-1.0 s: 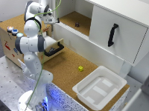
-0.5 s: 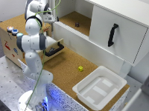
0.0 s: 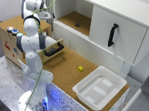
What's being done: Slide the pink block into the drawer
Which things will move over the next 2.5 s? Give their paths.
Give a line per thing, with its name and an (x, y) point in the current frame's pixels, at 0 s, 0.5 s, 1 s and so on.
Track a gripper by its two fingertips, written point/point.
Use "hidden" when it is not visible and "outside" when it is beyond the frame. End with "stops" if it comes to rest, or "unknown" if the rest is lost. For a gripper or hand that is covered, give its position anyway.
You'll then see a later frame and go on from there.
gripper: (41, 19)/(32, 20) (35, 19)/(27, 20) (34, 19)/(26, 21) (33, 22)/(27, 22) (31, 22)/(31, 22) (32, 23)/(32, 23)

